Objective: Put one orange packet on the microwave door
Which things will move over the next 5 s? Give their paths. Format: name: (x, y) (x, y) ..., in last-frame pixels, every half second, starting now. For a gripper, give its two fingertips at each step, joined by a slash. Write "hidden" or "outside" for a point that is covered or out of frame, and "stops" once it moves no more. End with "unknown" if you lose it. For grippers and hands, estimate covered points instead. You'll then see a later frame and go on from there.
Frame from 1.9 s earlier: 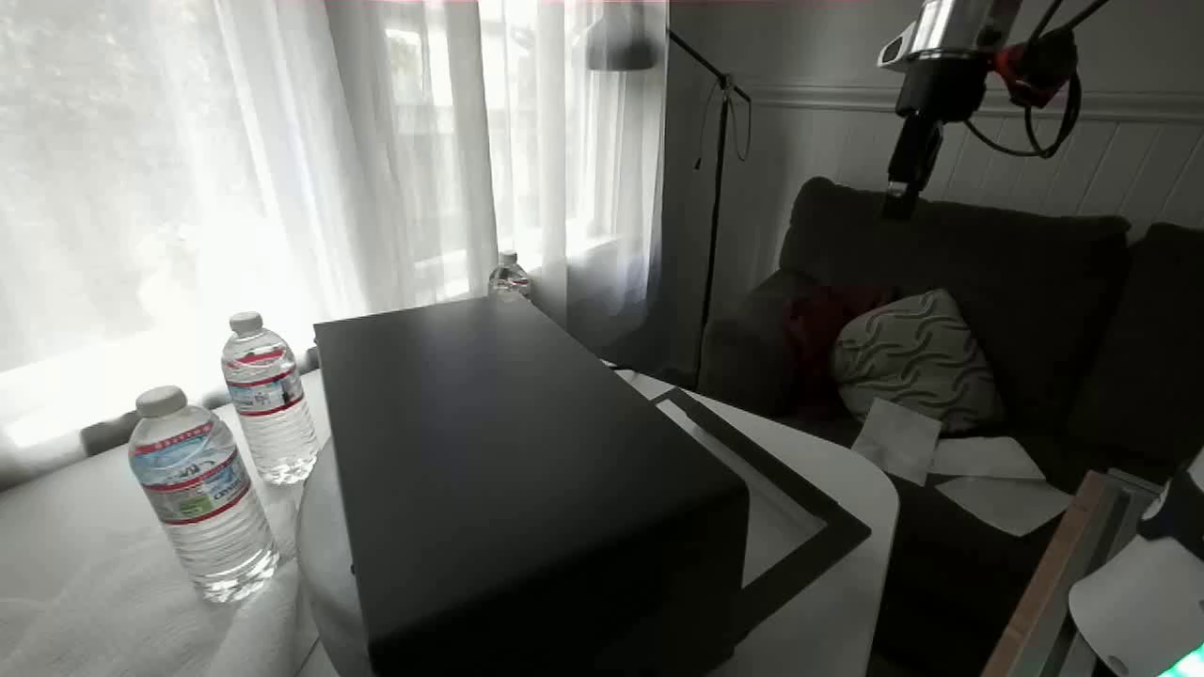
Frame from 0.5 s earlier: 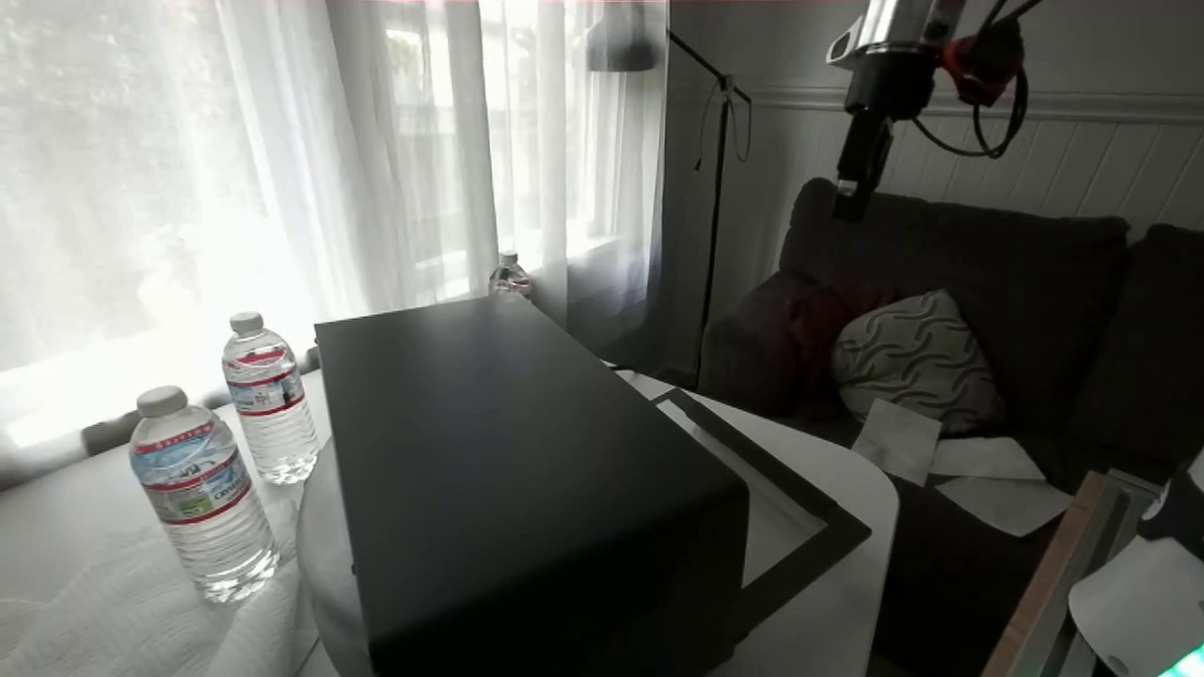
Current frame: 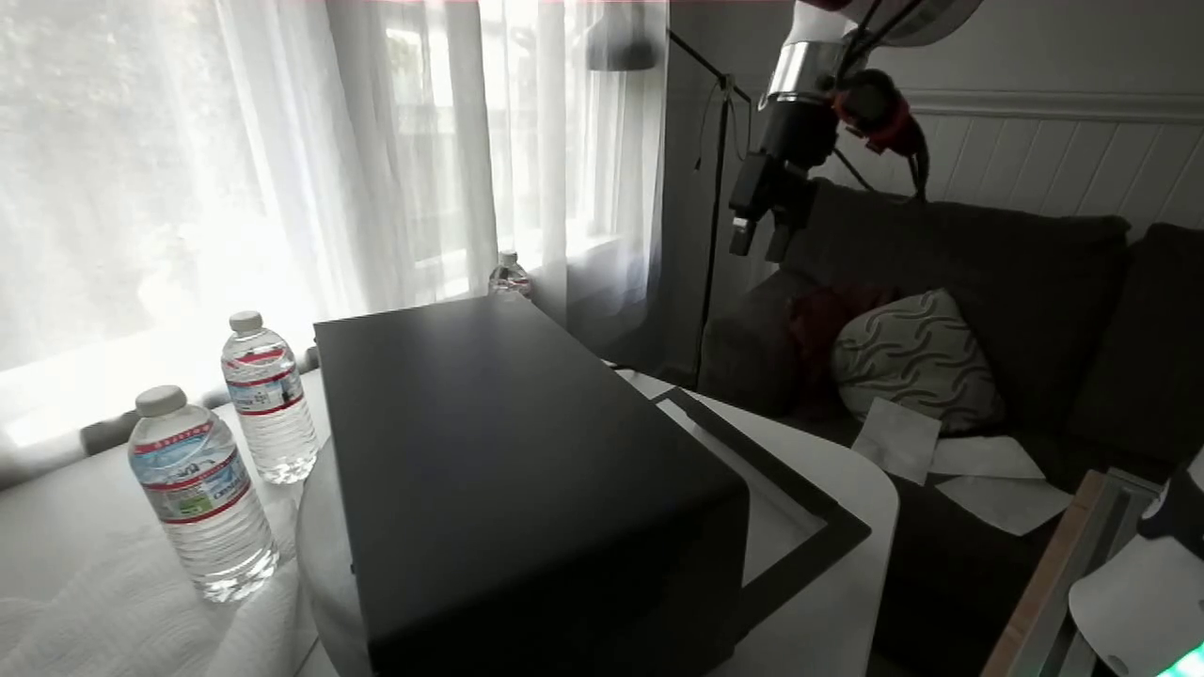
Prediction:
gripper: (773, 262)/(740, 256) (707, 299)/(663, 288) (691, 308)/(647, 296) (690, 308)/(647, 296) (665, 327)/(618, 314) (644, 346)/(593, 331) (619, 351)/(572, 330) (583, 361)/(557, 348) stops

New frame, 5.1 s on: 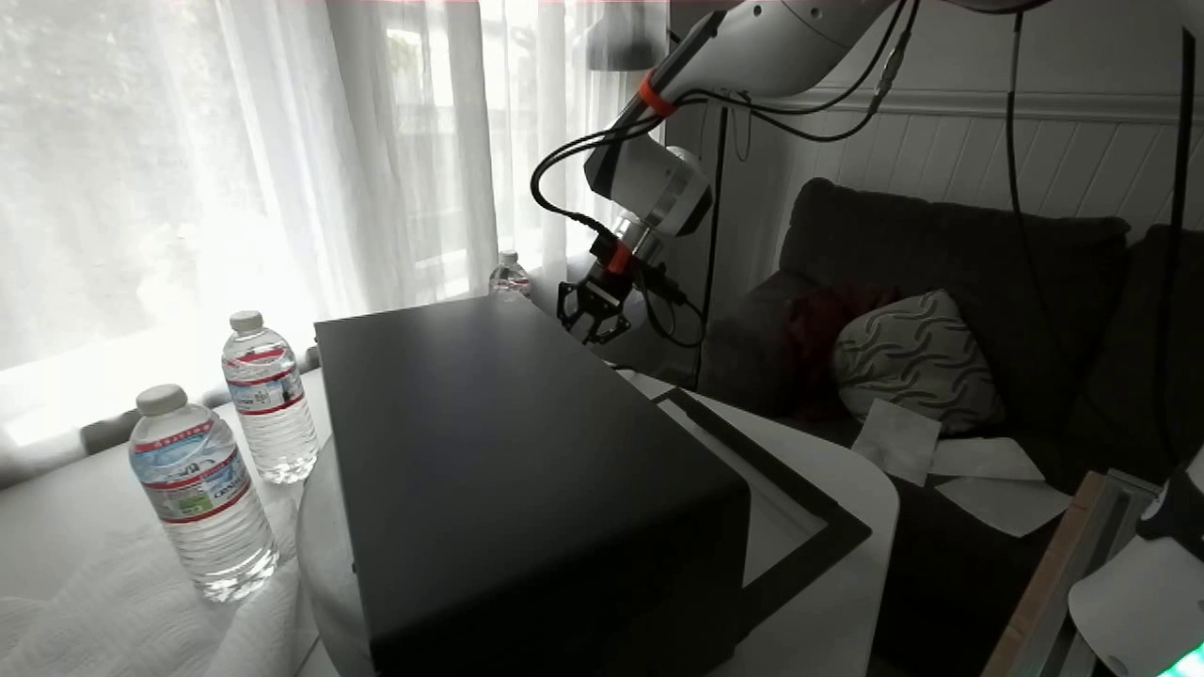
orange snack packet: hidden hidden hidden hidden hidden (559, 356) (574, 337) (600, 331) (623, 306) (644, 298) (664, 313)
gripper: (575, 358)/(559, 349) (571, 356)/(557, 347) (569, 358)/(558, 351) (564, 356)/(564, 355) (574, 341)/(573, 341) (594, 320)/(593, 320) (617, 309)/(617, 309) (628, 286)/(627, 286) (636, 246)/(635, 246) (650, 227)/(650, 227) (652, 241)/(652, 241)

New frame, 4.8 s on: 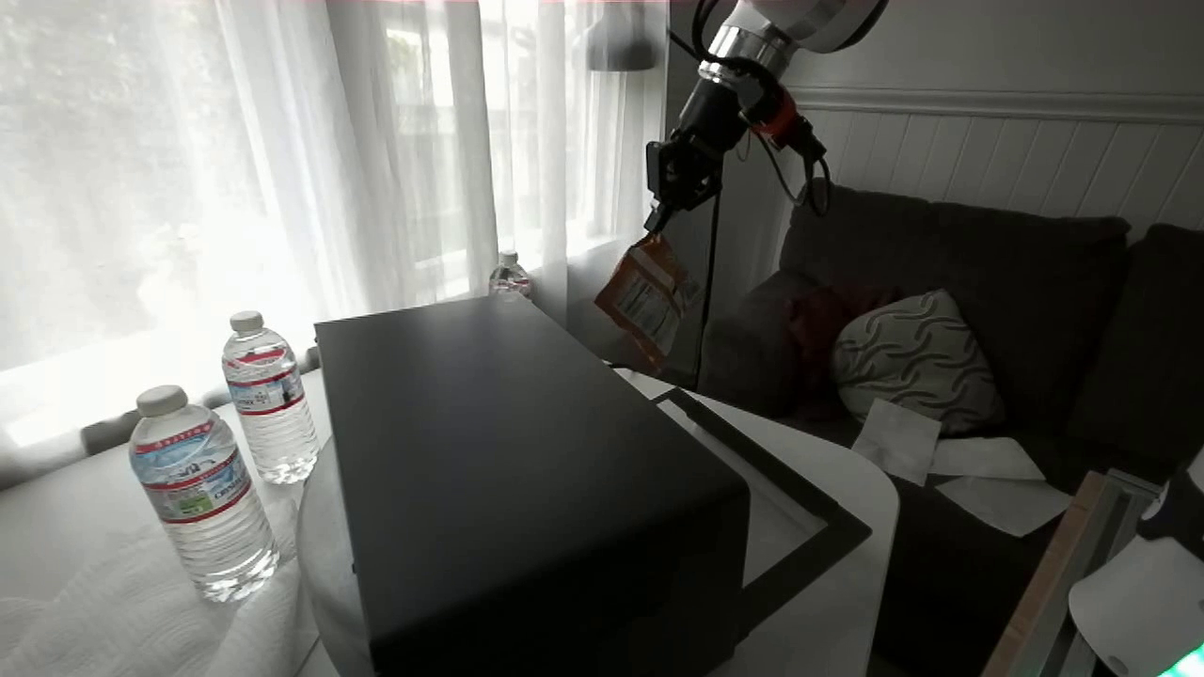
orange snack packet: (649, 301) (687, 331) (725, 361) (749, 391) (730, 405) (725, 408) (718, 406) (675, 423) (668, 445) stops
gripper: (653, 232)/(652, 232) (656, 251)/(656, 251) (704, 275)/(704, 274) (727, 302)/(727, 301) (701, 323)/(700, 323) (694, 330)/(693, 329) (691, 333)/(683, 311) (674, 329)/(665, 280) (652, 325)/(652, 277) (666, 288)/(657, 259) (688, 256)/(664, 238)

